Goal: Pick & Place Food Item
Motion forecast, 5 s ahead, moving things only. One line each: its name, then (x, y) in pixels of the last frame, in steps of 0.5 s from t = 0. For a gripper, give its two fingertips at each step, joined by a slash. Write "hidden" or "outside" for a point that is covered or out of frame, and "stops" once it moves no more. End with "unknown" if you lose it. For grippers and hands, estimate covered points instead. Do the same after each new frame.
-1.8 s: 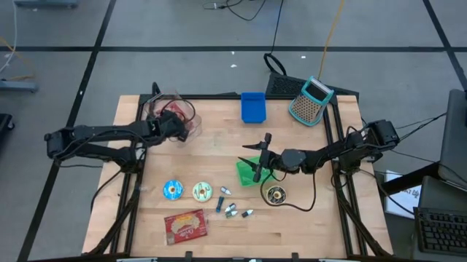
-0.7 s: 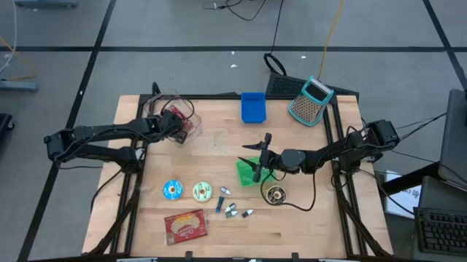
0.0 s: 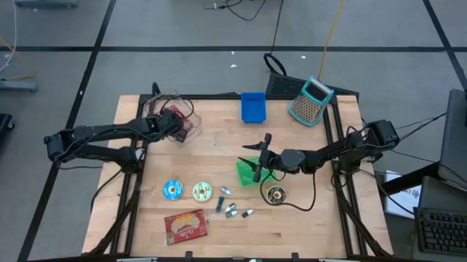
red snack packet: (186, 226) (186, 226) (186, 226) (186, 226) (186, 226) (186, 226) (190, 226) (193, 226) (192, 224) (192, 216) (192, 204)
robot's left gripper: (172, 123)/(175, 125) (174, 115)/(179, 119) (185, 114)/(189, 119) (191, 148)/(190, 153) (185, 198)/(182, 205) (174, 232)/(173, 240) (170, 227)/(172, 233) (175, 224)/(175, 230) (174, 225)/(174, 225) (180, 223)/(180, 223) (184, 211)/(184, 211)
robot's right gripper: (239, 157)/(242, 147) (239, 157)/(242, 147) (239, 157)/(242, 147) (256, 158)/(258, 148) (268, 165)/(269, 156) (273, 178)/(271, 168) stops

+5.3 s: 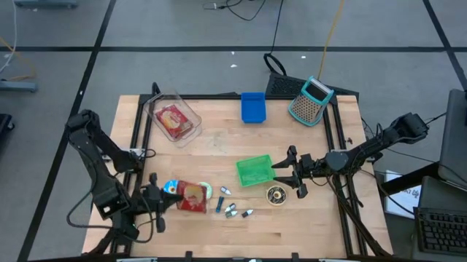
red snack packet: (192, 196) (190, 148) (177, 120) (168, 121) (162, 122) (163, 121) (168, 120) (172, 120) stops
robot's left gripper: (185, 197)/(185, 197) (181, 149)/(181, 149) (173, 116)/(173, 116) (162, 111)/(162, 111) (154, 112)/(154, 112) (155, 108)/(156, 108) (165, 111)/(165, 111) (194, 132)/(194, 132) (191, 150)/(190, 151) (178, 157)/(178, 159) (169, 156)/(168, 158)

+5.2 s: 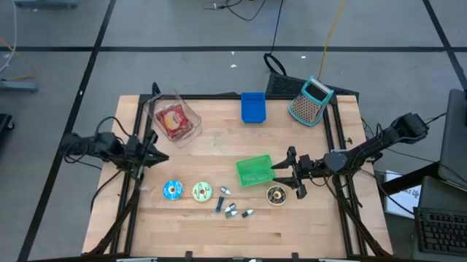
chocolate frosted donut: (276, 195) (276, 195) (276, 195) (276, 195) (276, 195) (276, 195) (279, 198) (276, 191) (257, 165) (239, 139) (241, 115)
robot's left gripper: (169, 157)/(169, 159) (178, 163)/(177, 164) stops
robot's right gripper: (273, 179)/(271, 169) (271, 180)/(269, 171) (266, 202)/(264, 191) (280, 195)/(284, 186) (277, 193)/(281, 185) (280, 191)/(284, 184) (282, 193)/(284, 190) (283, 199)/(283, 198) (261, 173)/(261, 171) (241, 134)/(241, 133) (250, 103)/(251, 103)

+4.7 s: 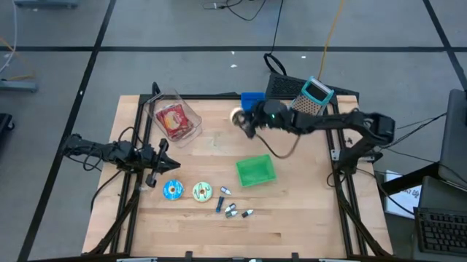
chocolate frosted donut: (238, 116) (244, 113) (250, 110) (253, 109) (252, 109) (253, 108) stops
robot's right gripper: (242, 113)/(242, 113) (253, 103)/(254, 102) (255, 105)/(256, 104) (257, 107)/(258, 106) (255, 108)/(258, 105) (255, 108)/(259, 104) (254, 109)/(260, 104) (255, 134)/(256, 126) (260, 163)/(259, 153) stops

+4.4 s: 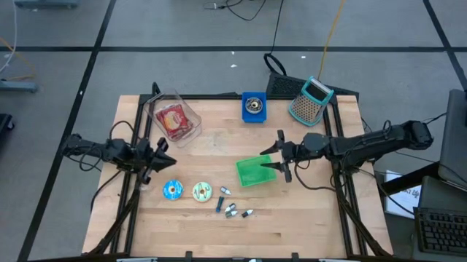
blue frosted donut: (173, 190) (173, 190) (173, 190) (173, 190) (173, 190) (173, 190) (177, 189) (191, 173) (212, 140) (229, 124) (236, 121)
robot's left gripper: (176, 162)/(176, 163) (181, 161)/(181, 162) (192, 186)/(189, 193) (169, 184)/(173, 190) (167, 184)/(171, 190) (167, 185)/(172, 190) (172, 188)/(172, 188) (190, 177)/(190, 177) (212, 131)/(213, 132) (231, 120)/(231, 120) (237, 116)/(237, 117)
robot's right gripper: (261, 164)/(260, 155) (261, 164)/(260, 155) (261, 161)/(260, 152) (261, 158)/(260, 149) (261, 158)/(260, 149) (261, 158)/(260, 149) (261, 158)/(260, 149) (261, 158)/(260, 149) (253, 148)/(254, 140) (246, 128)/(249, 121) (237, 128)/(239, 121)

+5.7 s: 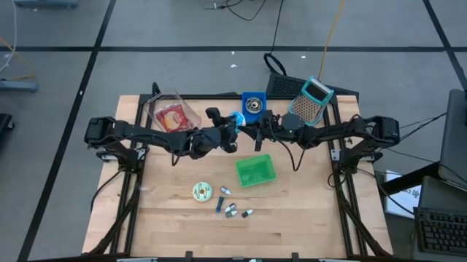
blue frosted donut: (236, 122) (244, 115) (252, 105) (255, 102) (256, 100) (258, 100) (259, 100) (258, 104) (254, 110) stops
robot's left gripper: (236, 116)/(238, 121) (230, 122)/(235, 138) (226, 120)/(231, 134) stops
robot's right gripper: (238, 125)/(239, 124) (245, 122)/(245, 122) (256, 106)/(256, 106) (254, 103)/(254, 103) (255, 101)/(256, 100) (255, 104)/(259, 102) (256, 107)/(261, 104) (258, 99)/(263, 96) (255, 112)/(259, 107) stops

